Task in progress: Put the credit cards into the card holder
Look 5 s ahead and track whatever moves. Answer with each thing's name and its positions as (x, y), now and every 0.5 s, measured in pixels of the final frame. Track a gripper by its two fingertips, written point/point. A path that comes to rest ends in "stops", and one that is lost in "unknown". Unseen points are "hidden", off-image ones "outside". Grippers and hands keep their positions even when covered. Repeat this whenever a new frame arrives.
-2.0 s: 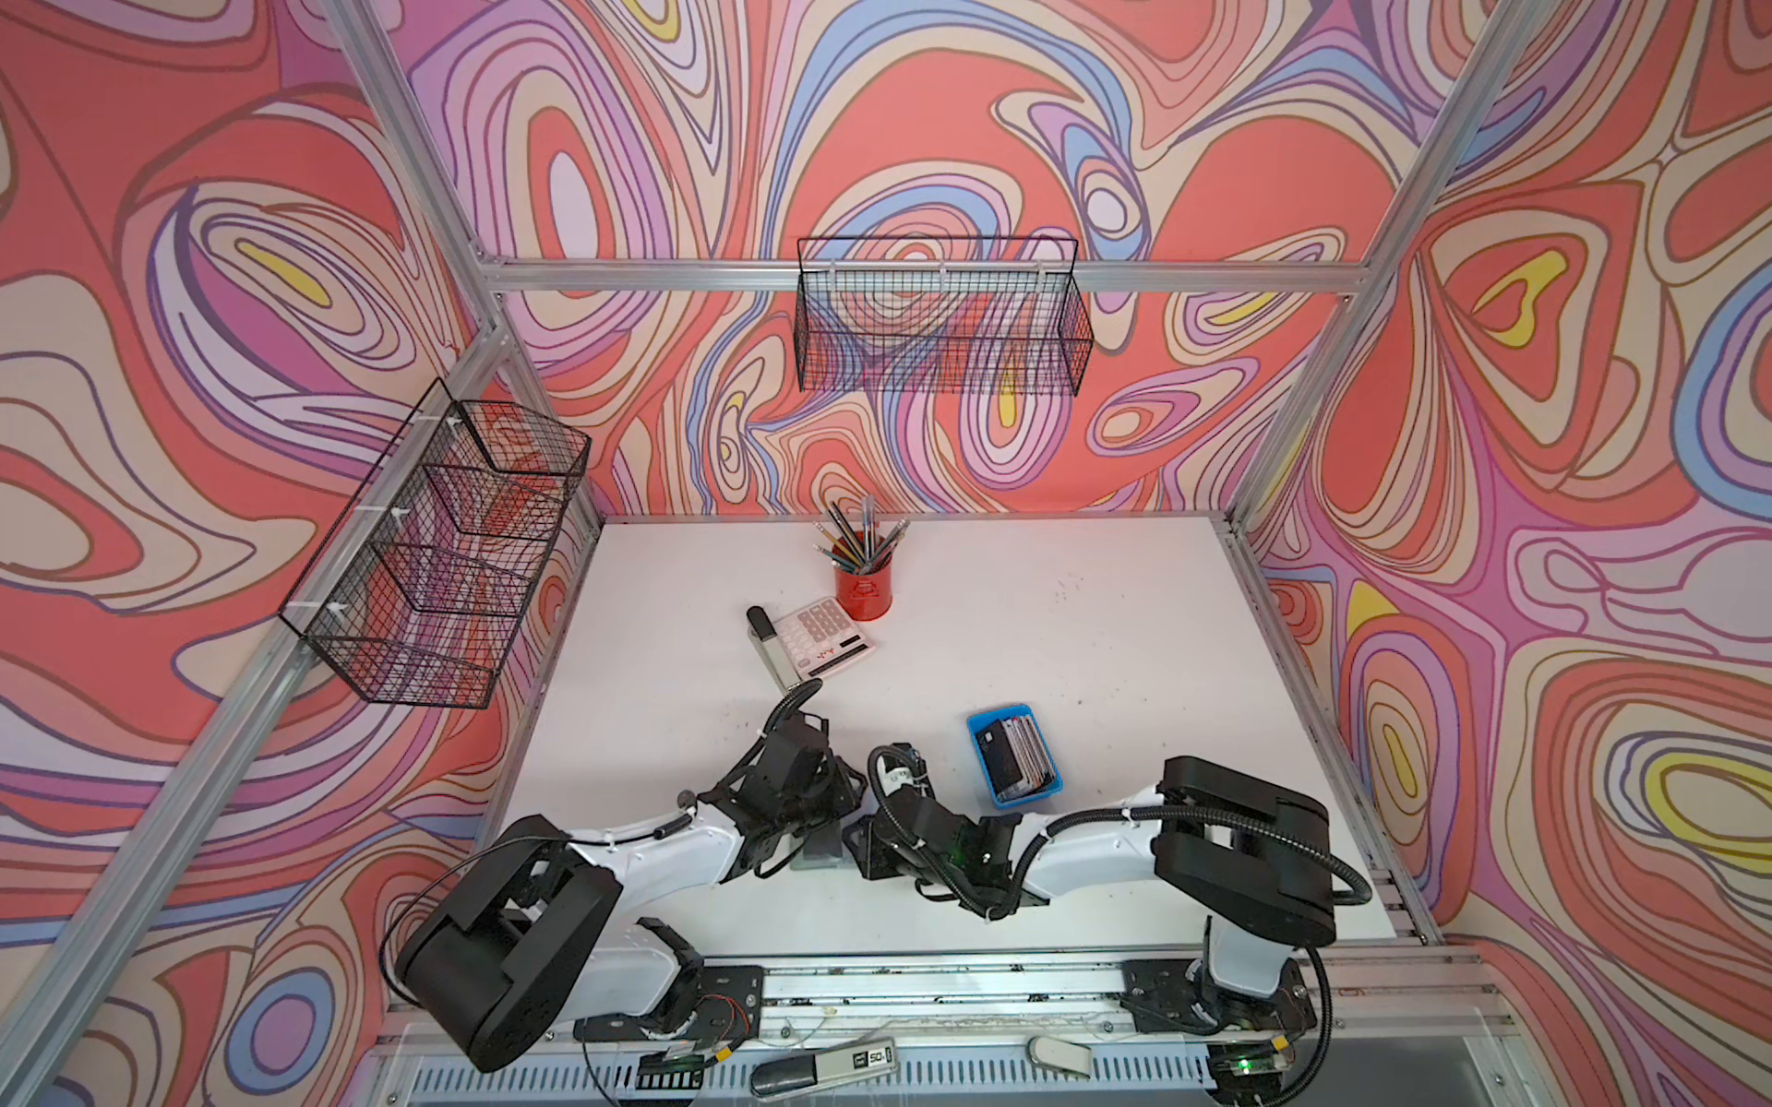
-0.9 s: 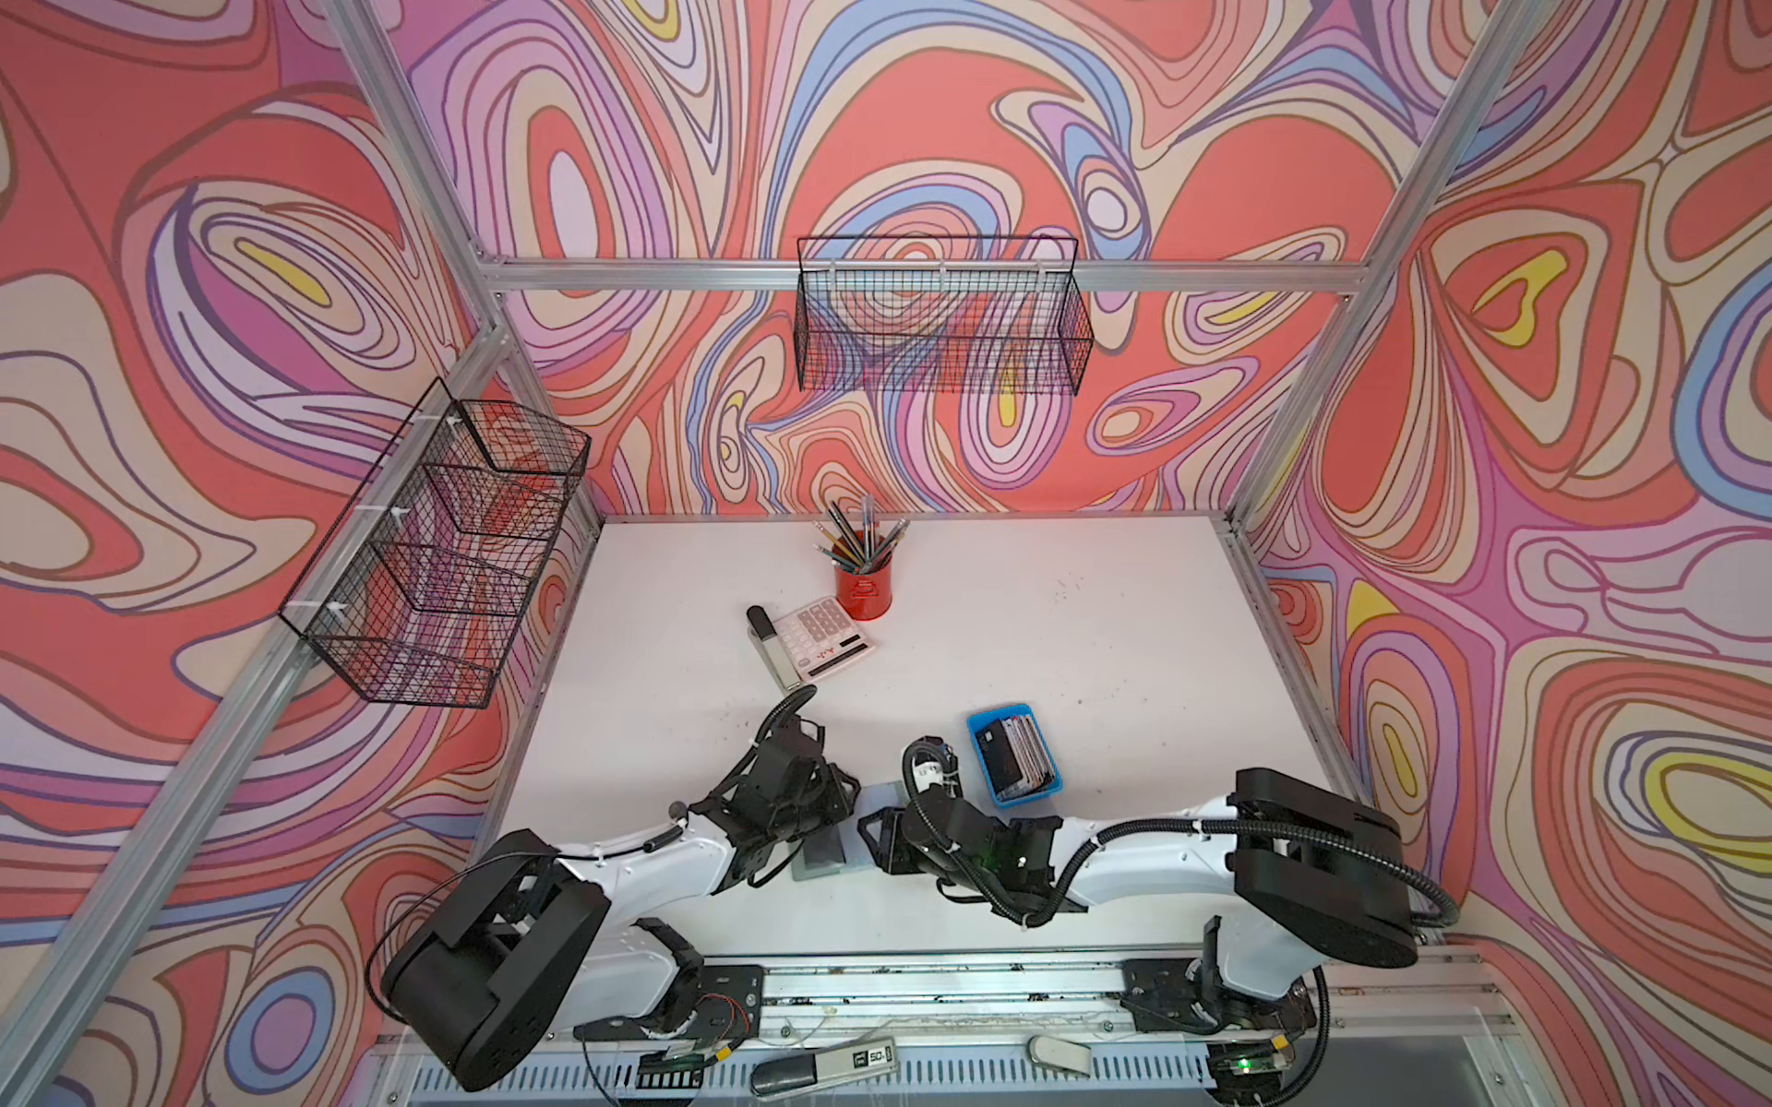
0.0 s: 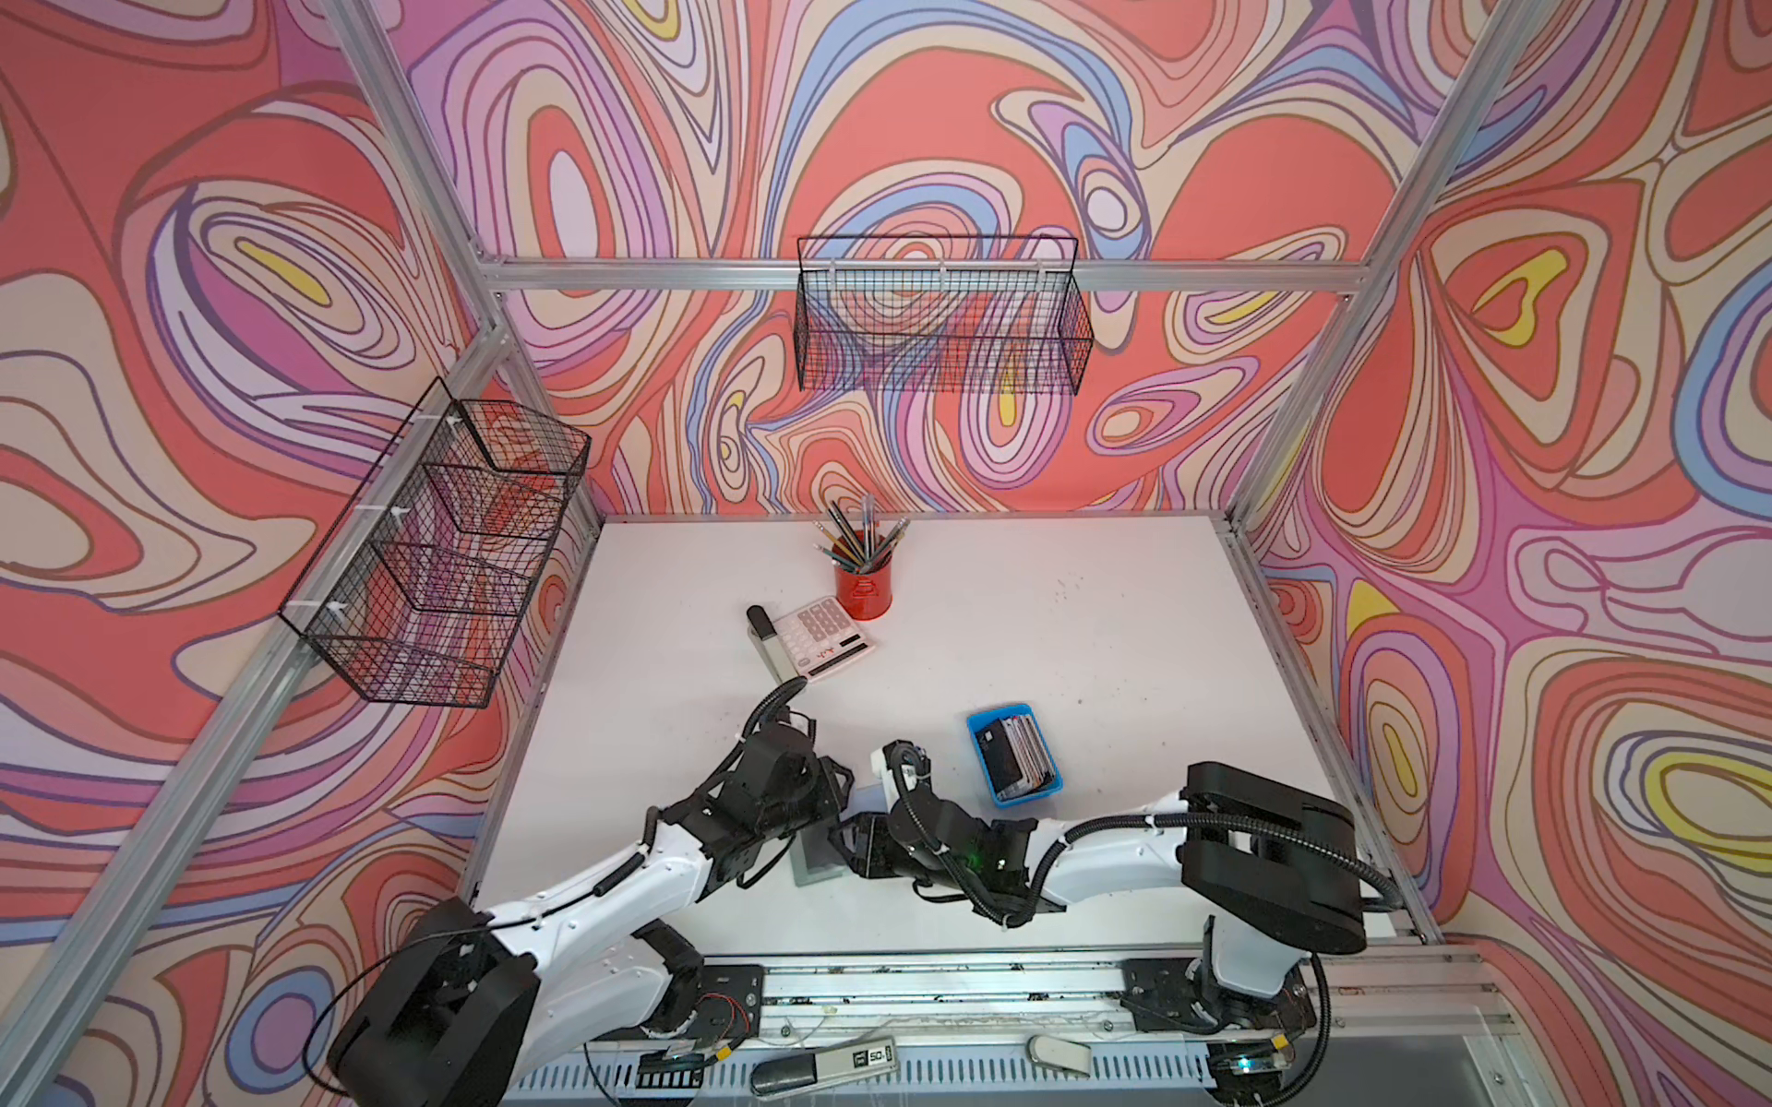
robot's left gripper: (832, 784)/(851, 776) (731, 785)/(773, 765) (720, 816)/(765, 796) (767, 848)/(802, 833) (795, 834)/(826, 820) (769, 794)/(809, 780) (686, 800)/(742, 781) stops
robot's right gripper: (828, 834)/(844, 834) (787, 848)/(810, 845) (800, 835)/(827, 829) (822, 848)/(845, 844) (828, 834)/(852, 830) (938, 723)/(973, 726) (1031, 710)/(1087, 720) (1020, 729)/(1080, 734) (1000, 734)/(1062, 736) (997, 743)/(1058, 740) (998, 761)/(1056, 755)

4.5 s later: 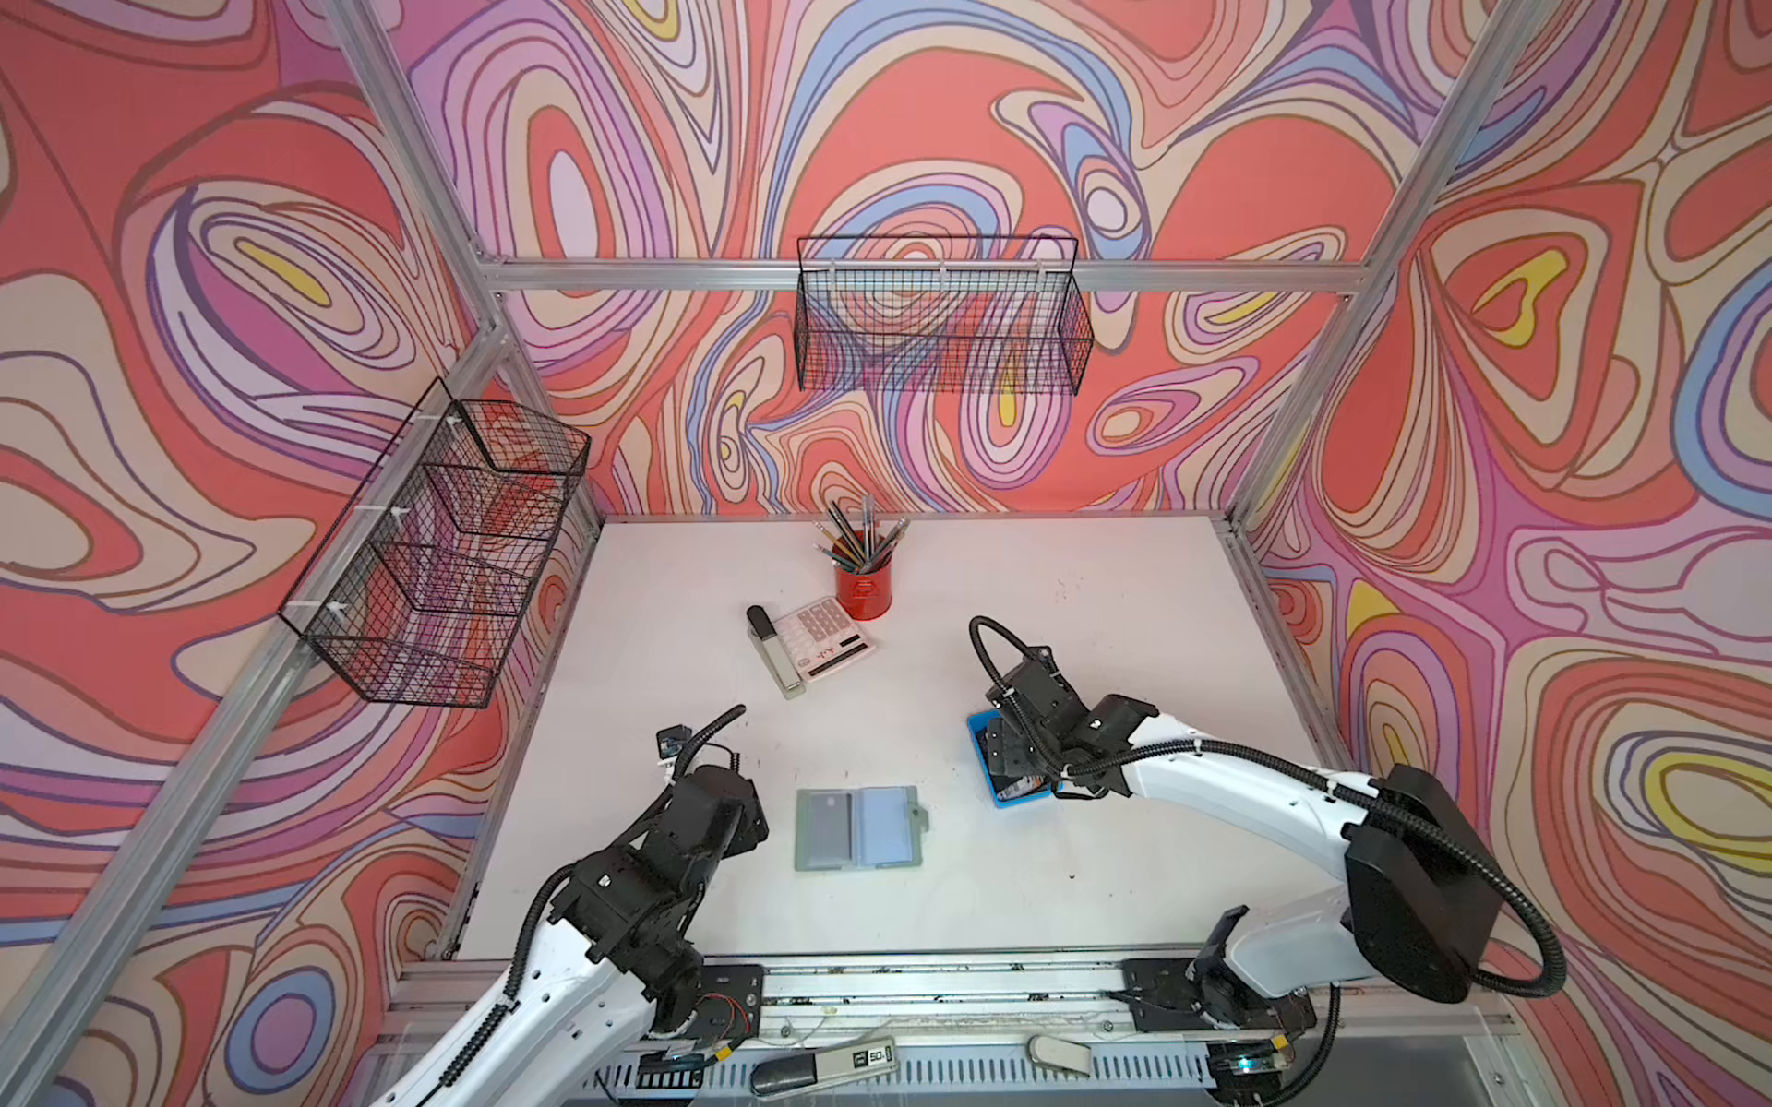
robot's right gripper: (997, 743)/(1058, 740) (998, 761)/(1056, 755) (1004, 759)/(1047, 754) (1008, 758)/(1039, 754) (1010, 753)/(1036, 750) (1006, 750)/(1028, 748) (991, 751)/(1015, 751) (986, 734)/(1020, 739) stops

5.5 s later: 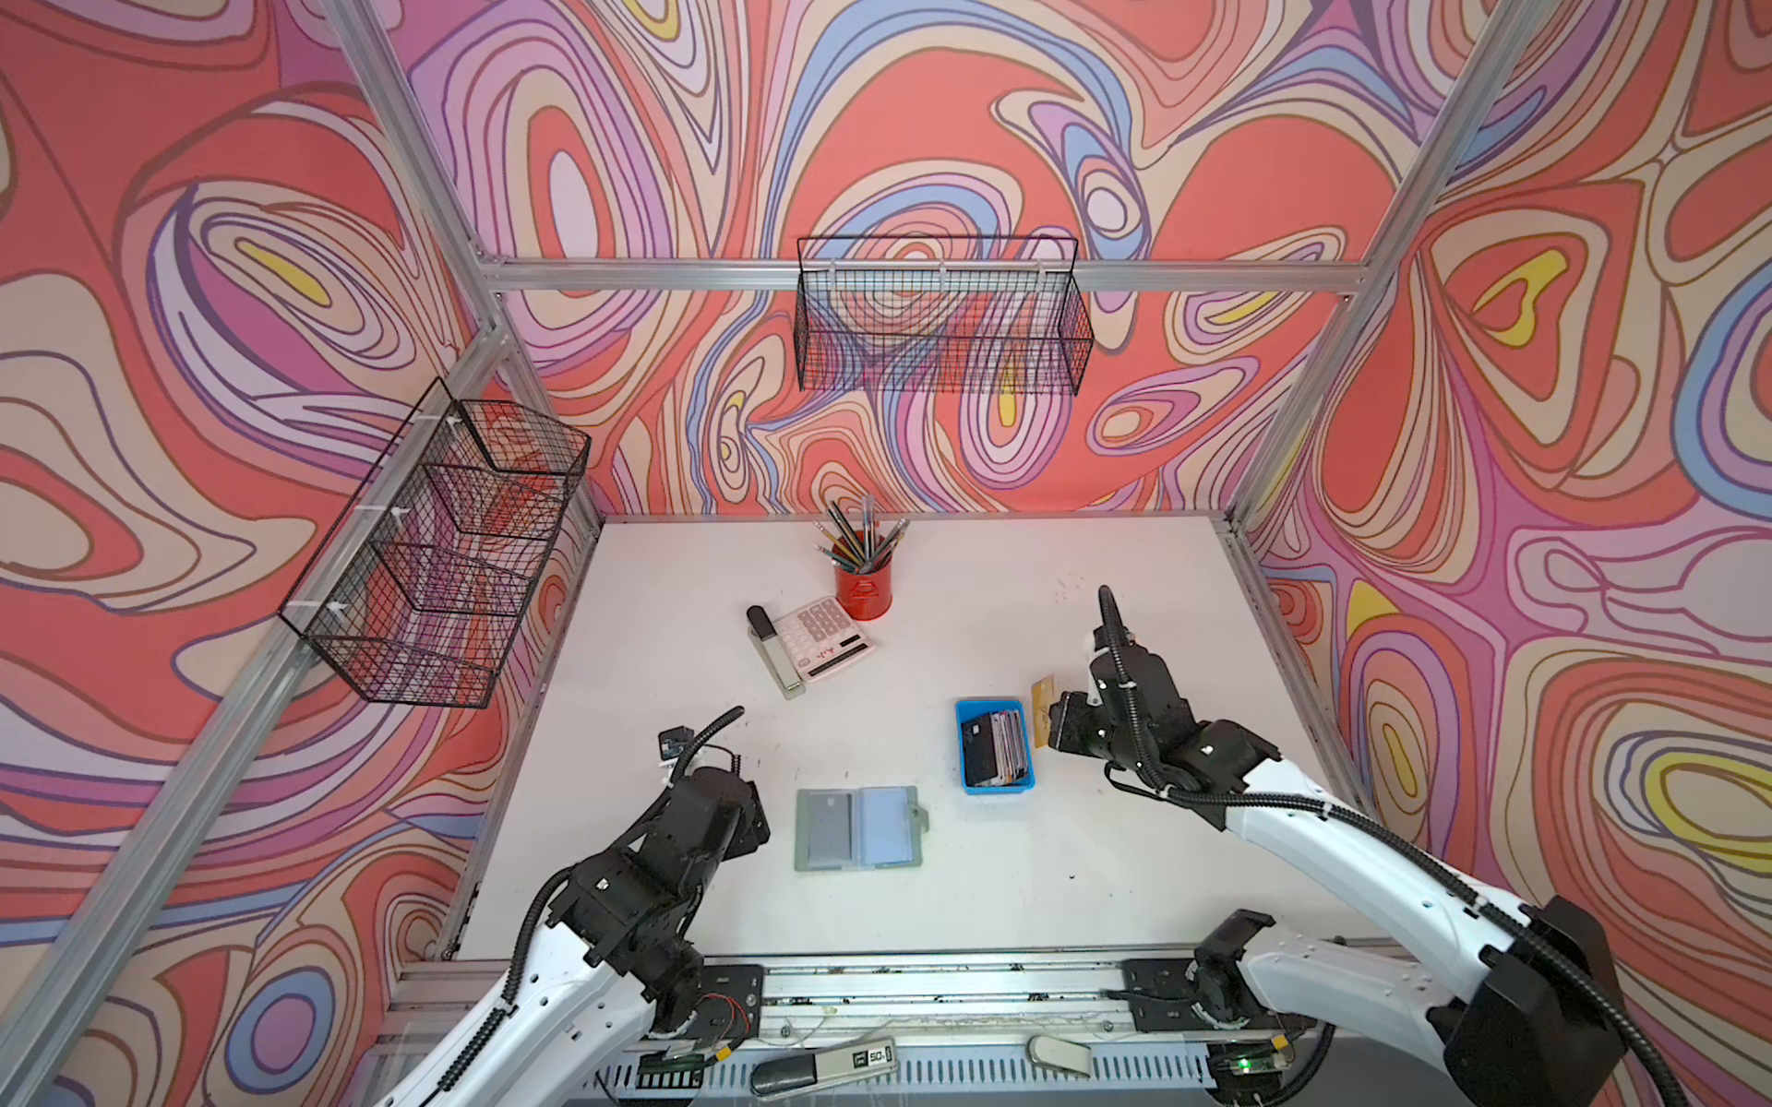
yellow credit card: (1044, 711) (1005, 736) (944, 750) (875, 783) (871, 801) (867, 810) (861, 817) (864, 822) (865, 825) (850, 826) (835, 827)
robot's left gripper: (699, 806)/(754, 790) (725, 794)/(784, 757) (745, 805)/(803, 765) (749, 836)/(805, 810) (771, 839)/(809, 822) (787, 836)/(815, 824) stops
robot's right gripper: (1052, 710)/(1052, 710) (1018, 732)/(1018, 732) (956, 751)/(956, 751) (884, 784)/(884, 784) (870, 793)/(870, 793) (878, 812)/(878, 812) (872, 817)/(872, 817) (877, 825)/(877, 825) (877, 828)/(877, 828) (864, 828)/(864, 828) (852, 834)/(852, 834)

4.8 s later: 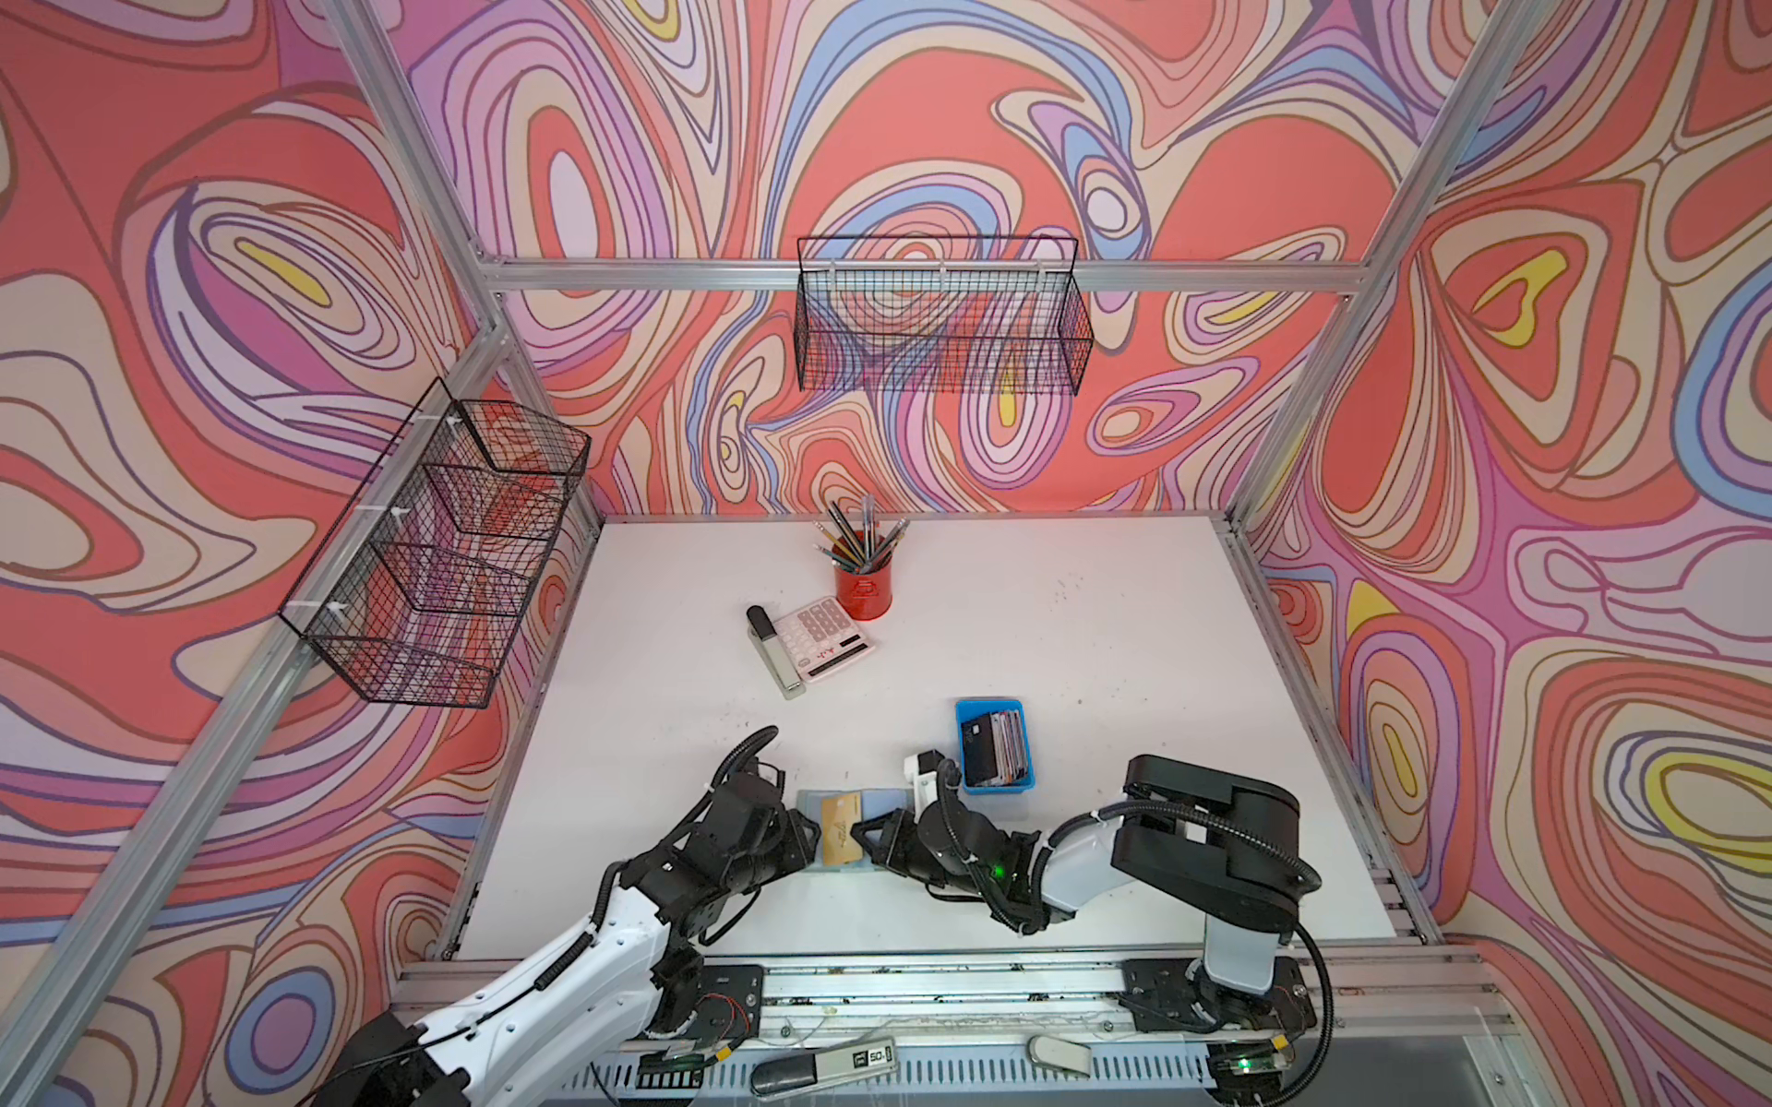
robot's right gripper: (853, 831)/(853, 831) (839, 832)/(839, 832) (851, 806)/(872, 809) (835, 822)/(846, 822) (851, 802)/(872, 802) (877, 819)/(900, 820) (850, 821)/(872, 821) (840, 824)/(851, 825) (864, 812)/(884, 812) (886, 829)/(906, 830) (890, 828)/(912, 829)

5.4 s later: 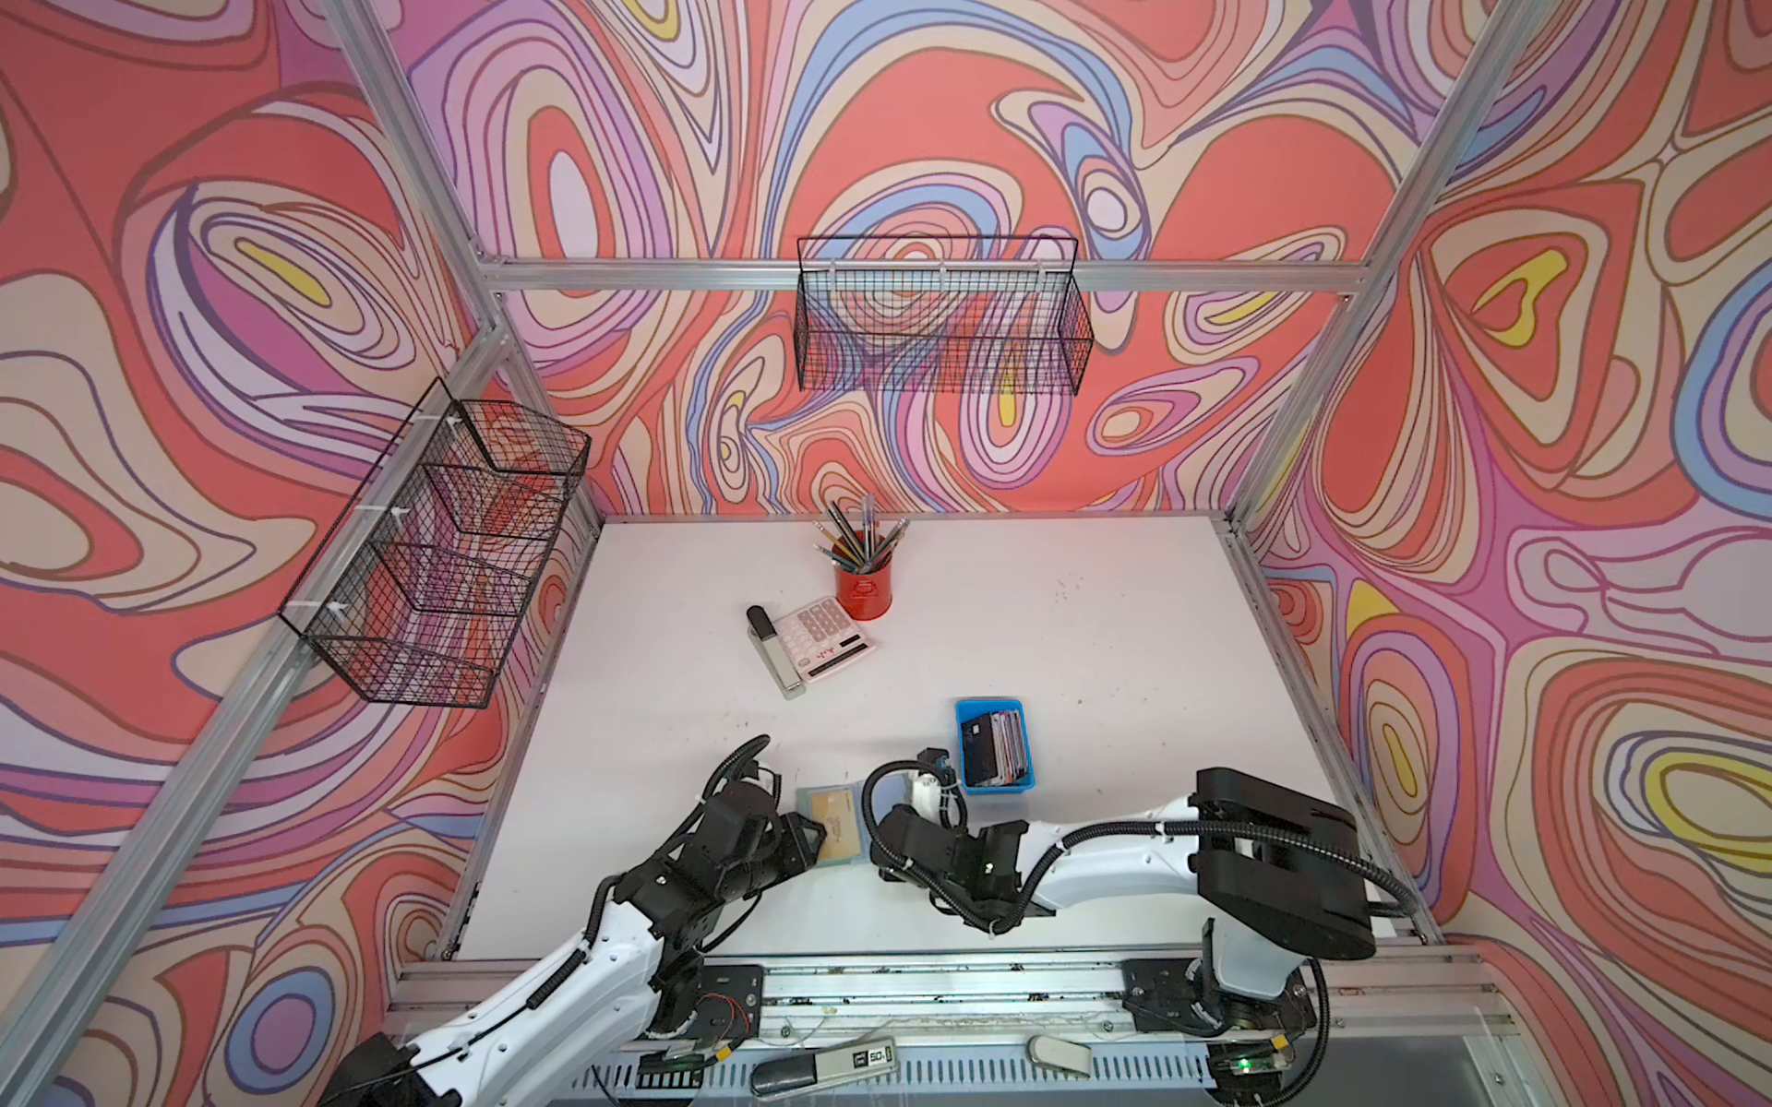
robot's left gripper: (806, 839)/(824, 831) (806, 839)/(824, 831) (806, 839)/(824, 831) (806, 839)/(824, 831) (806, 840)/(824, 831) (806, 840)/(824, 832) (805, 842)/(823, 833) (798, 813)/(818, 804) (792, 801)/(813, 793) (777, 799)/(802, 789) (789, 807)/(813, 798)
robot's right gripper: (881, 830)/(902, 831) (878, 827)/(899, 829) (888, 826)/(910, 828) (885, 826)/(907, 828) (852, 822)/(877, 825) (842, 800)/(870, 804) (834, 800)/(867, 802) (847, 804)/(873, 806) (830, 803)/(855, 803) (819, 821)/(842, 820) (871, 775)/(900, 776)

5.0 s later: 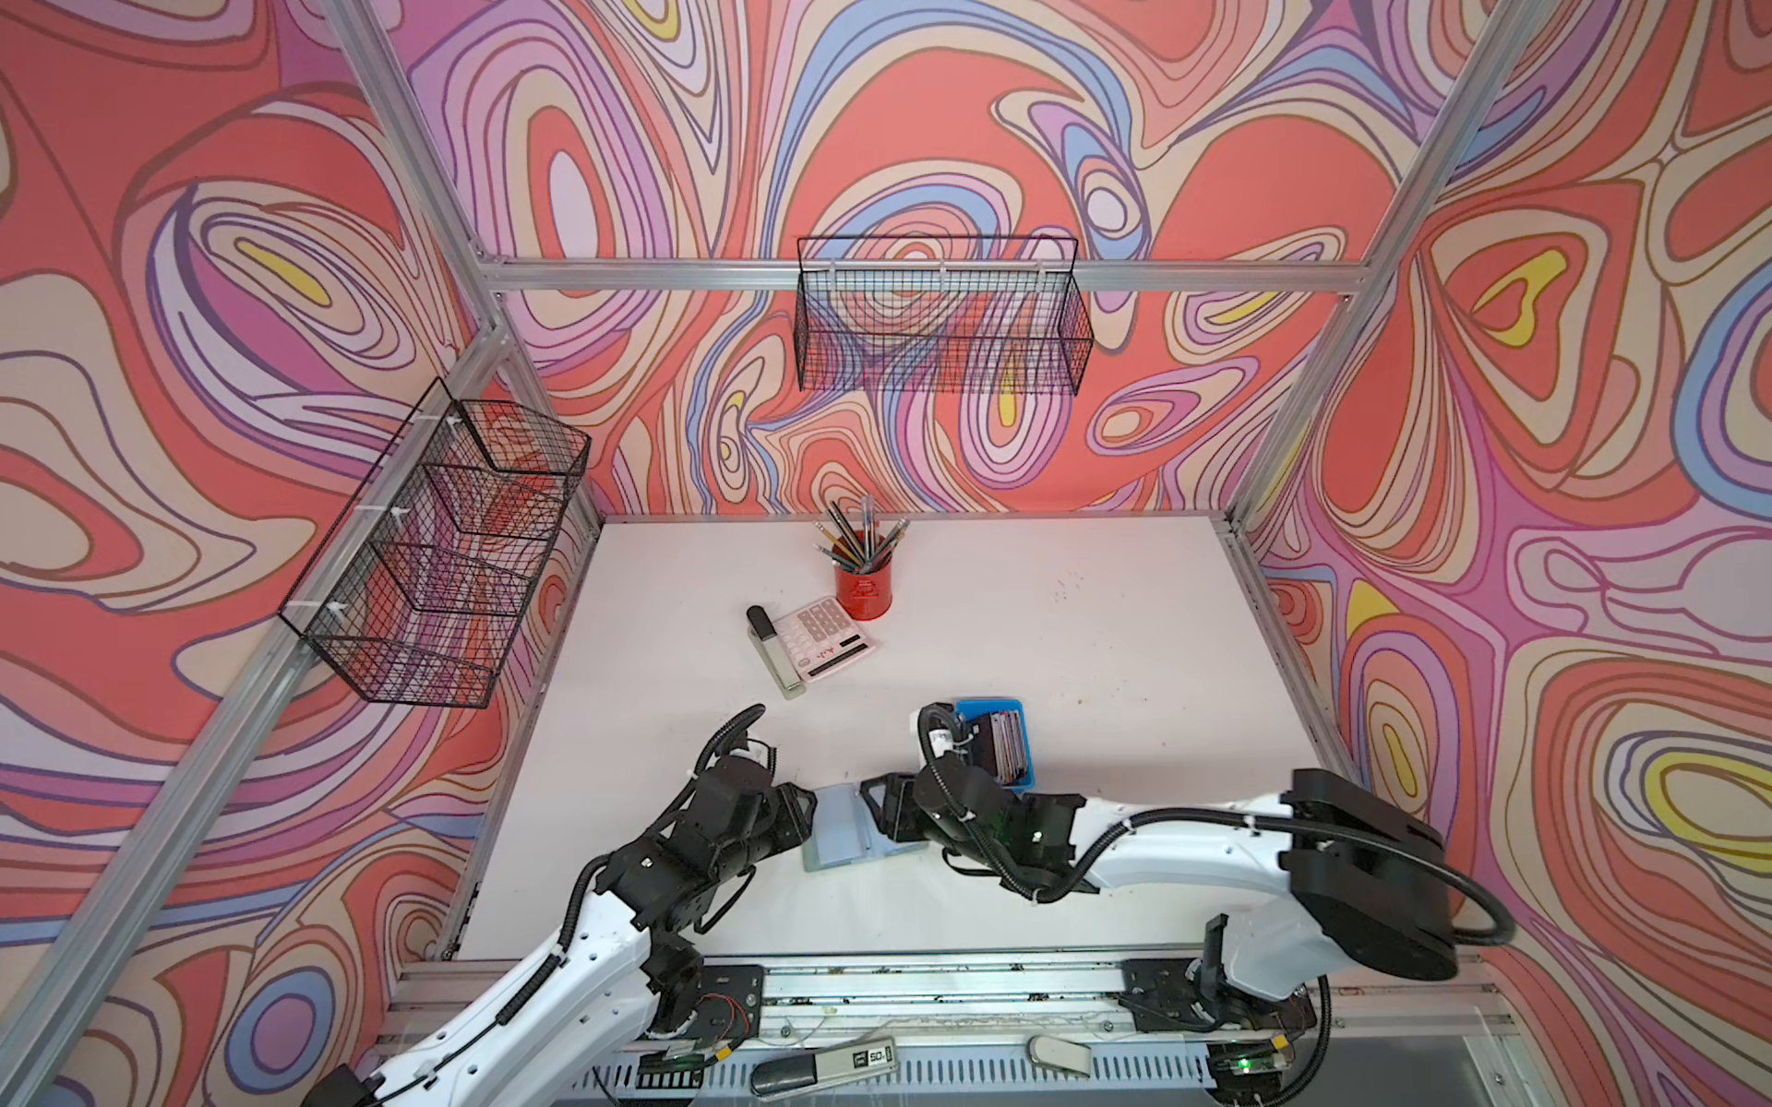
robot's left gripper: (790, 807)/(814, 797) (707, 795)/(744, 782) (736, 802)/(772, 793) (771, 797)/(804, 790) stops
robot's right gripper: (862, 786)/(890, 786) (997, 716)/(1055, 726) (976, 743)/(1037, 741) (979, 742)/(1025, 737) (994, 733)/(1014, 731) (983, 739)/(1004, 737) (982, 746)/(1006, 745) (989, 743)/(1009, 742) (976, 742)/(999, 741) stops

